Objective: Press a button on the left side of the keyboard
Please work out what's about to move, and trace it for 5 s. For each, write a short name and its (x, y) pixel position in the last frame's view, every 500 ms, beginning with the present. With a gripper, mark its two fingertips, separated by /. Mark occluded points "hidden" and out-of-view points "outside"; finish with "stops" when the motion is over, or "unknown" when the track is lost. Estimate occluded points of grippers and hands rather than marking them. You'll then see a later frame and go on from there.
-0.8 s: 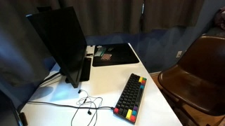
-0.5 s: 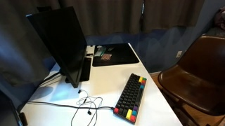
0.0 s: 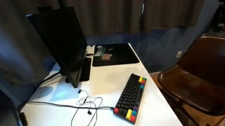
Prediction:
gripper: (212, 27)/(215, 31) (181, 47)/(191, 55) (163, 65)/(175, 77) (159, 66)/(169, 78) (140, 78)/(146, 90) (127, 88)/(129, 93) (126, 91)/(126, 91) (126, 95)/(126, 96) (126, 97)/(126, 97) stops

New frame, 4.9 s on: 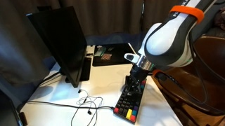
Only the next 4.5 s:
gripper: (126, 97)/(126, 97) (126, 97)/(126, 97) (126, 97)/(126, 97) (126, 97)/(126, 97) (126, 96)/(126, 97) (126, 96)/(126, 96) (125, 94)/(125, 95) (123, 88)/(124, 90) (124, 79)/(128, 88) (133, 64)/(139, 75)

